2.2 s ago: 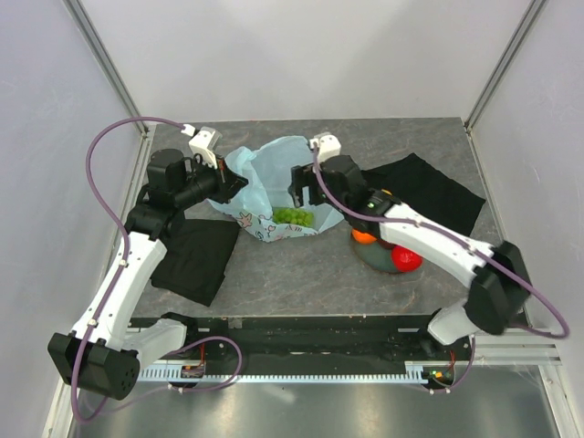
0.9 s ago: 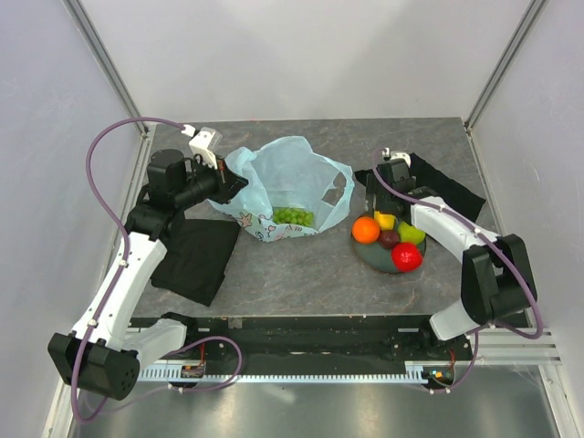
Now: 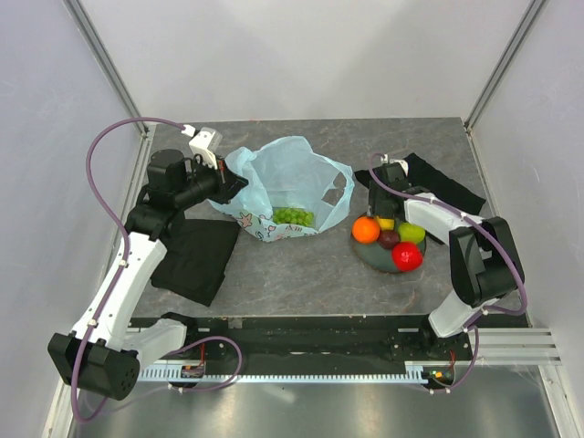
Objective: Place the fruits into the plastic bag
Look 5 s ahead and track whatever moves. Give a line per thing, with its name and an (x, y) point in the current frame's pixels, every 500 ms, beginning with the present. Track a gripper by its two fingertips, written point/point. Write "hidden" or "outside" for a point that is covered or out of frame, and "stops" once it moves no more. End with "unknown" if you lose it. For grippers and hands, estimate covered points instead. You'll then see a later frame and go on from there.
yellow mango: (384, 214) (386, 203) (379, 184) (336, 182) (283, 190) (271, 213) (275, 226) stops
orange: (365, 230) (365, 230) (365, 230) (365, 230) (365, 230) (365, 230) (365, 230) (365, 230) (365, 230) (370, 225) (345, 211)
robot's right gripper: (375, 212)/(395, 214) (377, 197)/(398, 199) (372, 180)/(393, 179) (325, 190)/(341, 182) (273, 195)/(287, 186) (253, 215)/(269, 206) (256, 211)/(277, 199) (326, 188)/(357, 181) (352, 225)/(382, 222) (355, 229)/(375, 227) (352, 187)/(375, 185)

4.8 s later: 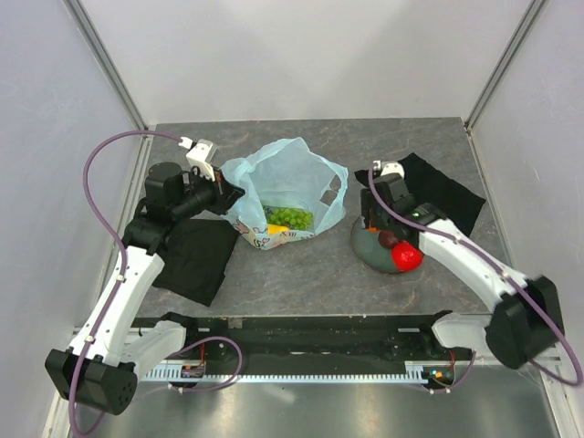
orange: (374, 218) (306, 203) (272, 202) (273, 209) stops
red apple: (407, 256) (394, 248) (391, 244) (391, 247) (390, 248) (389, 247) (389, 248) (337, 192) (281, 192) hidden hidden
dark purple plum: (389, 239) hidden hidden (381, 228) hidden hidden hidden (381, 239) stops
robot's right gripper: (364, 218)/(387, 216) (300, 193)/(320, 188) (259, 207)/(278, 200) (280, 196)/(306, 186) (358, 207)/(389, 206) (374, 241)/(407, 241) (377, 242)/(402, 242) (338, 196)/(360, 194) (248, 187)/(266, 182) (263, 191)/(288, 184) (380, 197)/(412, 202)

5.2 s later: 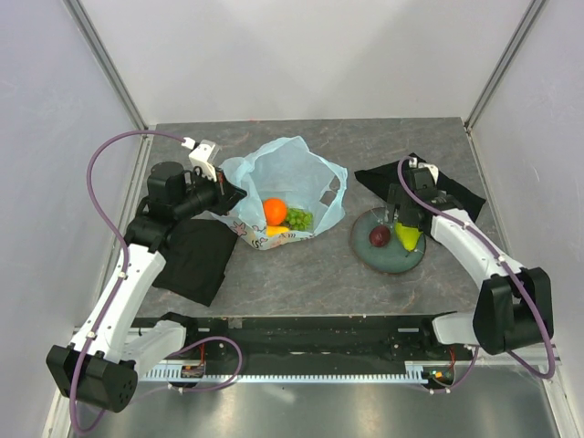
green pear: (408, 235) (408, 226) (388, 197) (291, 196) (257, 210) stops
dark purple plum: (380, 236) (378, 236) (378, 236) (378, 236) (378, 236) (378, 236) (378, 236) (378, 236) hidden (339, 179) (267, 185)
robot's right gripper: (392, 218)/(424, 222) (395, 230)/(422, 234) (376, 176)/(400, 178) (273, 192)/(291, 186) (234, 199)/(257, 188) (283, 185)/(312, 174) (364, 223)/(390, 225) (365, 236)/(388, 238) (370, 230)/(390, 232) (330, 178)/(351, 175) (254, 194)/(273, 187)

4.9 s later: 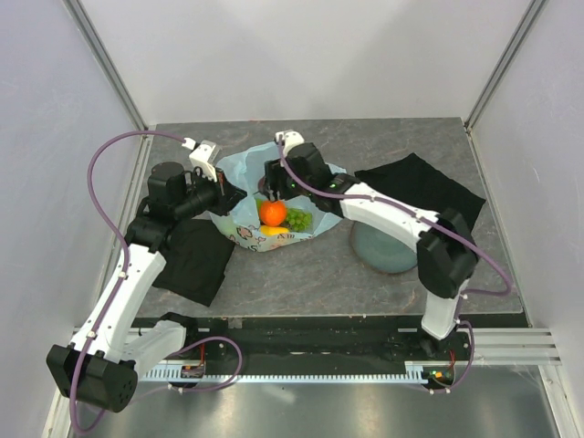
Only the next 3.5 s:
light blue plastic bag: (278, 195) (278, 195) (278, 195) (278, 194) (280, 169) (295, 184) (302, 195) (304, 198)
green grapes: (292, 219) (292, 219) (292, 219) (293, 218) hidden hidden hidden (334, 209)
yellow mango: (274, 232) (274, 232) (274, 232) (275, 232) hidden hidden hidden (308, 219)
orange: (273, 213) (273, 213) (273, 212) (273, 212) hidden (326, 187) stops
green pear: (257, 209) (257, 209) (257, 209) (258, 209) hidden hidden (277, 210) (274, 211)
dark purple plum: (267, 185) hidden hidden hidden (284, 179) (311, 173) (308, 182) (308, 182)
robot's left gripper: (246, 192)/(246, 192) (246, 192)/(246, 192) (246, 192)/(246, 192) (248, 192)/(248, 192) (213, 110)/(213, 110) (225, 149)/(229, 148) (183, 136)/(214, 139) (169, 176)/(201, 175)
robot's right gripper: (263, 190)/(281, 184) (266, 195)/(292, 184) (320, 187)/(350, 181) (335, 194)/(335, 194) (347, 109)/(347, 109) (343, 137)/(350, 135) (366, 128)/(400, 124) (429, 169)/(467, 177)

